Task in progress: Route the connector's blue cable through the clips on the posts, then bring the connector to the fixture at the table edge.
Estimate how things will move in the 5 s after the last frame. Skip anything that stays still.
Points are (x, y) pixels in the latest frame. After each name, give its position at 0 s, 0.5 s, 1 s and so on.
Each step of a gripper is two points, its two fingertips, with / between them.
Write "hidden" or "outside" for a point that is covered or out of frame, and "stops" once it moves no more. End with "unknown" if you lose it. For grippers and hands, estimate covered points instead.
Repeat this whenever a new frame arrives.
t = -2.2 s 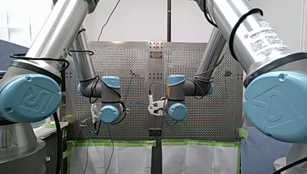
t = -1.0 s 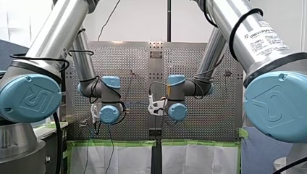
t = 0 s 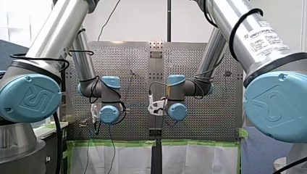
thin blue cable: (111, 135) (111, 135) (111, 135) (111, 135) (111, 135) (111, 134) (112, 134) (113, 132) (113, 130) (112, 128) (110, 125)
left gripper: (124, 103)/(124, 106) (124, 103)/(124, 106) (124, 103)/(124, 106) (124, 103)/(124, 106) (124, 103)/(124, 106) (124, 103)/(124, 105) (126, 101)/(126, 103) (127, 97)/(127, 99) (128, 89)/(128, 92) (125, 86)/(125, 88) (122, 83)/(122, 86)
right gripper: (164, 104)/(164, 107) (164, 104)/(164, 107) (164, 104)/(164, 107) (164, 104)/(164, 107) (164, 104)/(164, 107) (164, 104)/(164, 107) (164, 104)/(164, 107) (161, 102)/(161, 105) (154, 97)/(154, 99) (154, 92)/(154, 95) (157, 82)/(157, 85)

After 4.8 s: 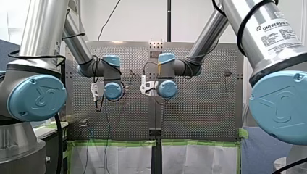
thin blue cable: (110, 126) (110, 123) (110, 121) (110, 120) (111, 119) (113, 119) (113, 119) (114, 118) (115, 118) (116, 118) (118, 118)
left gripper: (123, 85)/(123, 87) (122, 82)/(122, 84) (121, 77)/(121, 79) (121, 73)/(121, 75) (121, 72)/(121, 74) (121, 71)/(121, 74) (121, 72)/(121, 75) (122, 72)/(122, 75) (122, 72)/(122, 75) (126, 72)/(126, 75) (130, 71)/(130, 74)
right gripper: (155, 87)/(155, 89) (160, 76)/(160, 79) (164, 74)/(164, 76) (168, 72)/(168, 74) (170, 71)/(170, 74) (171, 70)/(171, 73) (173, 70)/(173, 72) (175, 70)/(175, 72) stops

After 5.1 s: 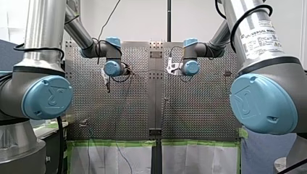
left gripper: (130, 71)/(130, 74) (131, 71)/(131, 74) (130, 71)/(130, 74) (131, 71)/(131, 74) (133, 70)/(133, 74) (140, 70)/(140, 74) (144, 71)/(144, 74) (145, 72)/(145, 75) (145, 74)/(145, 76) stops

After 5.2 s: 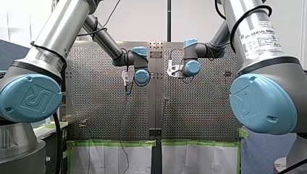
left gripper: (144, 75)/(144, 78) (146, 81)/(146, 84) (148, 87)/(148, 89) (150, 91)/(150, 93) (152, 94)/(152, 96) (155, 97)/(155, 99) (157, 99)/(157, 101) (159, 99)/(159, 101) (161, 100)/(161, 103) stops
right gripper: (177, 73)/(177, 75) (179, 78)/(179, 81) (181, 84)/(181, 86) (184, 88)/(184, 90) (186, 91)/(186, 93) (188, 94)/(188, 97) (190, 96)/(190, 99) (193, 97)/(193, 99) (195, 97)/(195, 99) stops

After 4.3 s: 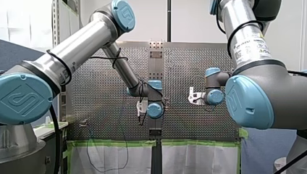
left gripper: (161, 103)/(161, 106) (161, 103)/(161, 105) (160, 102)/(160, 104) (160, 100)/(160, 102) (159, 98)/(159, 100) (159, 97)/(159, 99) (159, 97)/(159, 99) (160, 97)/(160, 100) (163, 97)/(163, 100) (165, 98)/(165, 100) (166, 98)/(166, 101)

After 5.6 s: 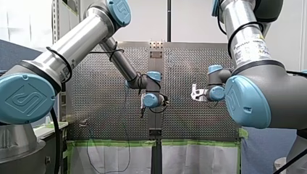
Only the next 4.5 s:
left gripper: (167, 99)/(167, 101) (168, 96)/(168, 100) (169, 94)/(169, 98) (169, 94)/(169, 99) (168, 96)/(167, 101) (165, 93)/(163, 98) (157, 86)/(157, 92) (148, 85)/(148, 91) (139, 89)/(138, 94) (133, 91)/(132, 97)

